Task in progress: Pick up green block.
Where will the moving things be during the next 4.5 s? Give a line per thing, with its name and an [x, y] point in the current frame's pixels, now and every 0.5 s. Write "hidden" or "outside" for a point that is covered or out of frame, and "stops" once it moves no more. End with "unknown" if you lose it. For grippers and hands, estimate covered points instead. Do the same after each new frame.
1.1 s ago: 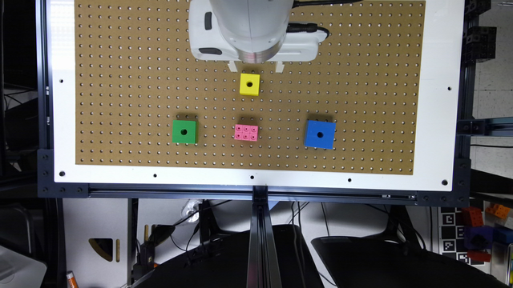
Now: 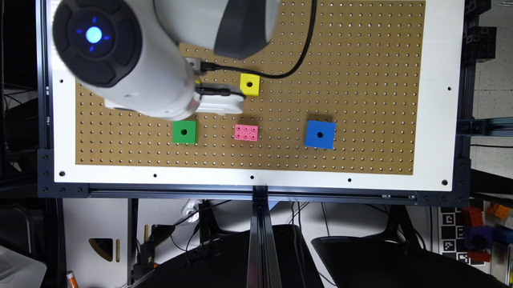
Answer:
green block: [184, 132] [184, 132] [184, 132] [184, 132] [184, 132] [184, 132] [184, 132] [182, 132] [176, 132] [170, 131]
gripper: [199, 109] [182, 118] [177, 128] [163, 124] [164, 127] [175, 132] [182, 133] [185, 135] [185, 135] [178, 135]

